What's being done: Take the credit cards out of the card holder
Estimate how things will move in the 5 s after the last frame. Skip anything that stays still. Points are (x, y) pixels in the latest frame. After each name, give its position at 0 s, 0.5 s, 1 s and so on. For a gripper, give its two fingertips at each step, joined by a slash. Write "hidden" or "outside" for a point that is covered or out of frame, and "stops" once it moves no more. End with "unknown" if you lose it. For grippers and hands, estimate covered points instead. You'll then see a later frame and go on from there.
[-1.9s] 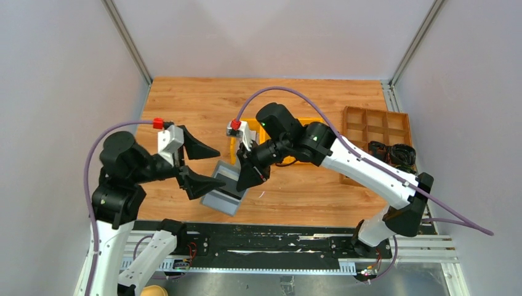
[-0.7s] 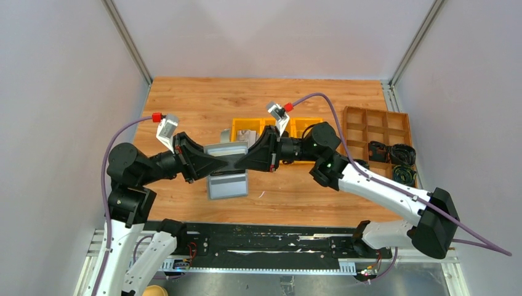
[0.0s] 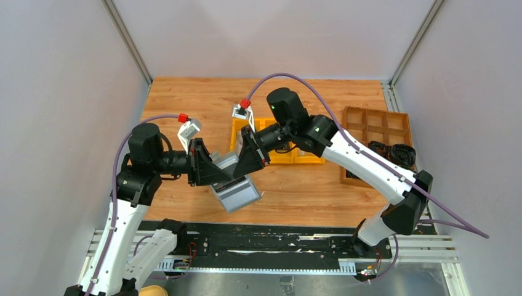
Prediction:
grey card holder: (233, 182) (231, 161) (227, 150) (226, 147) (225, 145) (226, 147) (227, 148) (226, 146) (225, 144) (223, 142) (221, 141)
black credit card: hidden (231, 161) (227, 149) (226, 147) (225, 144) (227, 146) (228, 148) (227, 146) (227, 145) stops
robot's left gripper: (231, 173)/(231, 177) (225, 153)/(227, 155) (223, 141)/(224, 142) (224, 141)/(226, 142) (223, 140)/(225, 142) (223, 140)/(224, 141) (224, 142)/(225, 142) (221, 138)/(222, 138) stops
robot's right gripper: (233, 175)/(233, 174) (254, 145)/(260, 137) (234, 150)/(236, 149) (229, 148)/(230, 148) (228, 143)/(228, 144) (231, 146)/(231, 146) (232, 145)/(233, 146) (229, 142)/(229, 142) (239, 153)/(239, 153) (236, 146)/(235, 147) (227, 140)/(226, 141)

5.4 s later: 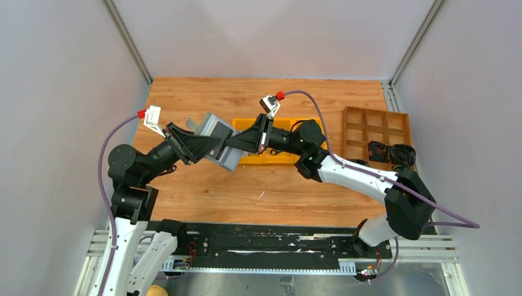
grey card holder: (219, 141) (222, 142) (220, 140) (220, 138) (216, 137) (205, 134) (217, 148) (225, 157) (225, 162) (227, 165) (228, 166)
black credit card: (222, 143) (227, 146) (226, 144) (228, 143) (242, 142) (271, 133) (277, 136) stops
robot's left gripper: (219, 136)/(221, 137) (219, 136)/(220, 136) (218, 134)/(220, 135) (217, 131)/(218, 132) (213, 128)/(215, 128) (202, 128)/(205, 129) (219, 144)/(221, 146) (223, 153)/(224, 156) (222, 158)/(223, 160) stops
robot's right gripper: (225, 141)/(225, 141) (232, 146)/(232, 146) (233, 144)/(231, 146) (229, 140)/(228, 140) (242, 147)/(242, 147) (283, 132)/(283, 132) (286, 135)/(286, 135) (279, 133)/(280, 133) (273, 121)/(287, 121) (239, 161)/(237, 149) (228, 175)/(227, 170)

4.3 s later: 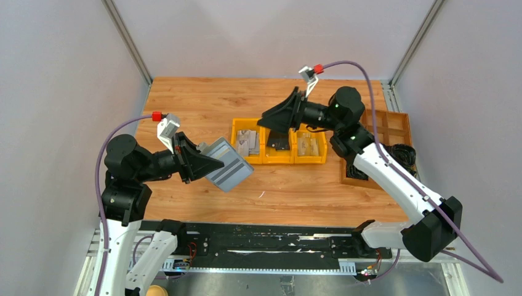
grey card holder: (226, 164) (228, 165) (229, 166) (230, 165) (230, 163) (227, 161) (225, 160) (226, 161) (217, 152) (220, 153) (225, 158)
robot's left gripper: (223, 159)/(224, 162) (223, 160)/(224, 162) (221, 154)/(223, 162) (218, 152)/(221, 160) (215, 154)/(222, 172) (211, 153)/(217, 163) (206, 145)/(210, 150) (222, 152)/(223, 155) (214, 145)/(214, 145) (214, 146)/(214, 147) (220, 149)/(220, 149)
robot's right gripper: (257, 122)/(261, 115) (235, 177)/(232, 165) (226, 171)/(226, 170) (228, 171)/(228, 170) (227, 165)/(228, 164) (226, 165)/(227, 164) (225, 169)/(226, 167) (228, 175)/(228, 173) (253, 173)/(255, 155) (241, 154)/(246, 138) (235, 163)/(233, 153)

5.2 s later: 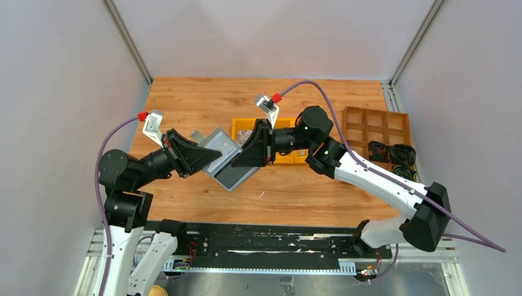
grey card holder: (227, 159) (229, 162) (217, 153) (212, 149) (212, 150) (211, 149) (208, 144) (205, 145) stops
white credit card: (219, 150) (219, 155) (210, 148) (206, 145) (206, 145) (206, 144) (204, 140) stops
robot's left gripper: (220, 148)/(221, 150) (220, 148)/(221, 149) (214, 141)/(214, 141) (208, 138)/(209, 138) (209, 139)/(210, 139) (208, 136)/(209, 136) (205, 130)/(205, 130) (208, 134)/(211, 135) stops
robot's right gripper: (231, 163)/(231, 161) (232, 168)/(231, 165) (244, 156)/(248, 143) (221, 152)/(226, 147) (215, 149)/(218, 147) (213, 148)/(213, 148) (211, 143)/(210, 144) (208, 146)/(208, 146) (215, 150)/(215, 150) (214, 151)/(212, 151) (210, 146)/(209, 147)

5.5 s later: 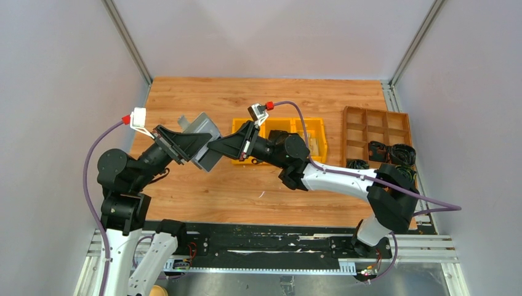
grey card holder: (201, 142) (202, 142) (202, 140) (201, 138) (191, 128) (194, 136) (204, 151) (209, 160) (209, 165) (211, 167) (212, 173)
white credit card: (199, 137) (201, 139) (212, 151) (220, 162) (233, 163) (265, 140) (252, 142) (245, 144) (243, 144) (243, 144) hidden
robot's left gripper: (209, 133)/(211, 133) (208, 132)/(209, 132) (206, 128)/(207, 128) (207, 127)/(208, 127) (195, 117)/(196, 117) (205, 128)/(206, 128) (214, 145)/(215, 146) (215, 152)/(216, 153) (215, 158)/(216, 159) (219, 159)/(220, 160) (222, 163)/(222, 165)
robot's right gripper: (208, 144)/(207, 144) (210, 144)/(210, 144) (218, 149)/(218, 149) (212, 143)/(211, 143) (223, 145)/(223, 145) (258, 125)/(258, 125) (244, 130)/(244, 130) (235, 134)/(242, 135) (231, 111)/(244, 106) (237, 168)/(229, 150) (222, 177)/(222, 176)

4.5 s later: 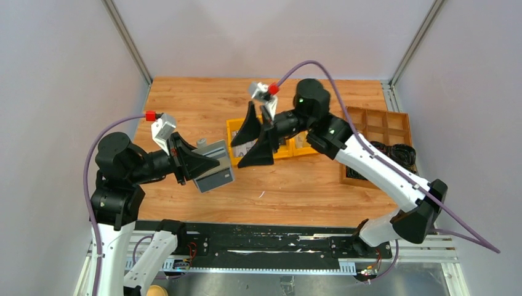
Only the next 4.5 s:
grey card holder: (211, 167) (212, 173) (210, 172) (212, 174) (213, 171) (213, 172) (212, 175) (214, 179) (220, 156) (225, 149)
robot's left gripper: (219, 159)/(219, 161) (222, 163)/(222, 164) (221, 165)/(221, 166) (222, 166)/(222, 167) (223, 165)/(223, 166) (222, 165)/(222, 166) (221, 168)/(221, 169) (219, 159)/(220, 170) (218, 163)/(222, 174) (219, 160)/(220, 161)
robot's right gripper: (238, 164)/(231, 145) (223, 177)/(222, 176) (218, 184)/(212, 172) (213, 179)/(212, 175) (218, 187)/(212, 173) (217, 183)/(214, 176) (217, 180)/(216, 177) (220, 177)/(219, 176) (227, 150)/(227, 150) (233, 146)/(233, 146)

